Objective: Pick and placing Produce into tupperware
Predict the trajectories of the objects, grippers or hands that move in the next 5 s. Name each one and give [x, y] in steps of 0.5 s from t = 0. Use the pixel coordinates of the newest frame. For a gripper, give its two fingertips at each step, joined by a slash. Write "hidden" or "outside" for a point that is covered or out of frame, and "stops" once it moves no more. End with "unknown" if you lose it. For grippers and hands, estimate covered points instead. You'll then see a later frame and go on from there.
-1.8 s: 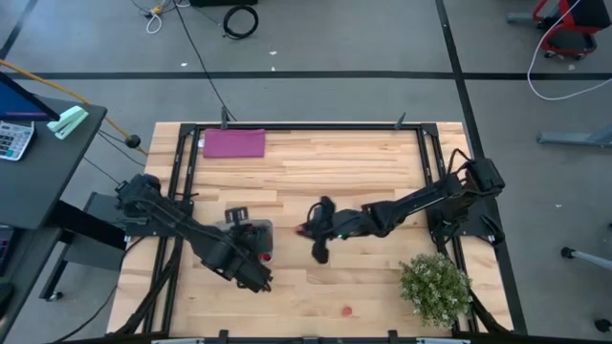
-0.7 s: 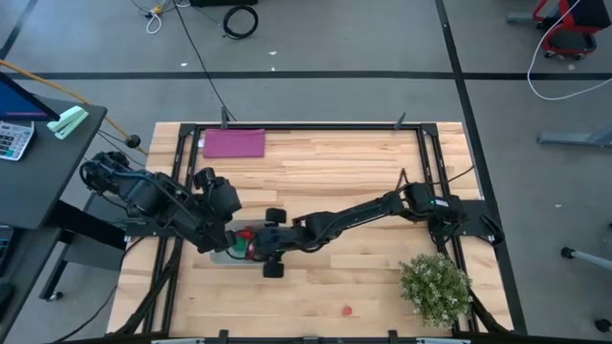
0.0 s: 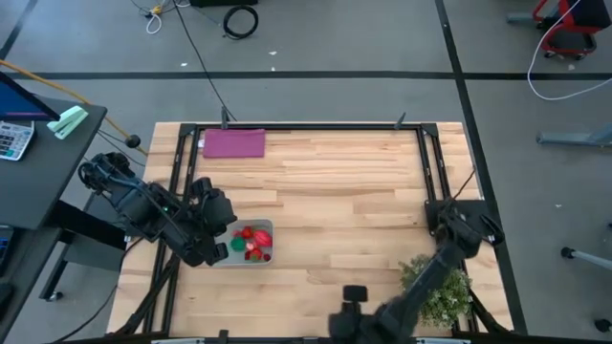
robot's left gripper: [236, 217]/[236, 219] [235, 220]/[236, 222] [232, 220]/[232, 221] [232, 220]/[232, 221] [232, 220]/[232, 221] [232, 220]/[232, 221] [232, 220]/[232, 221] [232, 220]/[232, 221] [225, 200]/[225, 200] [209, 186]/[209, 187] [251, 189]/[251, 192]
robot's right gripper: [336, 329]/[337, 314] [349, 321]/[352, 308] [341, 320]/[343, 307] [335, 315]/[337, 302] [334, 309]/[335, 305] [319, 293]/[319, 291] [252, 257]/[252, 254] [252, 251]/[253, 240] [302, 237]/[303, 223] [370, 250]/[372, 237] [363, 222]/[364, 209]

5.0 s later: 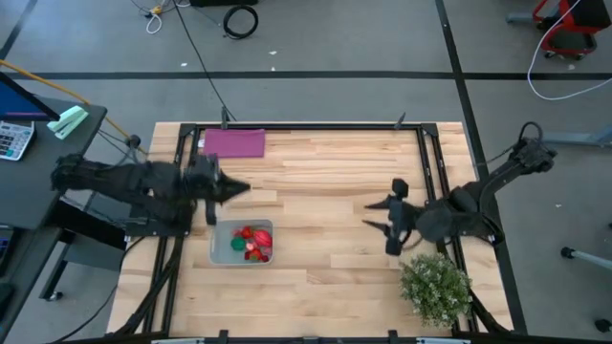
robot's left gripper: [251, 189]/[251, 192] [250, 201]/[250, 203] [252, 205]/[252, 205] [248, 203]/[248, 204] [250, 209]/[250, 210] [250, 215]/[250, 217] [247, 219]/[247, 220] [246, 216]/[246, 218] [240, 210]/[239, 212] [234, 206]/[234, 208] [235, 207]/[234, 208]
robot's right gripper: [363, 222]/[364, 209] [360, 227]/[360, 214] [362, 233]/[360, 220] [361, 229]/[357, 217] [368, 229]/[365, 217] [366, 231]/[365, 220] [367, 234]/[366, 224] [374, 227]/[371, 217] [387, 216]/[383, 208] [396, 211]/[390, 202] [397, 210]/[390, 202]

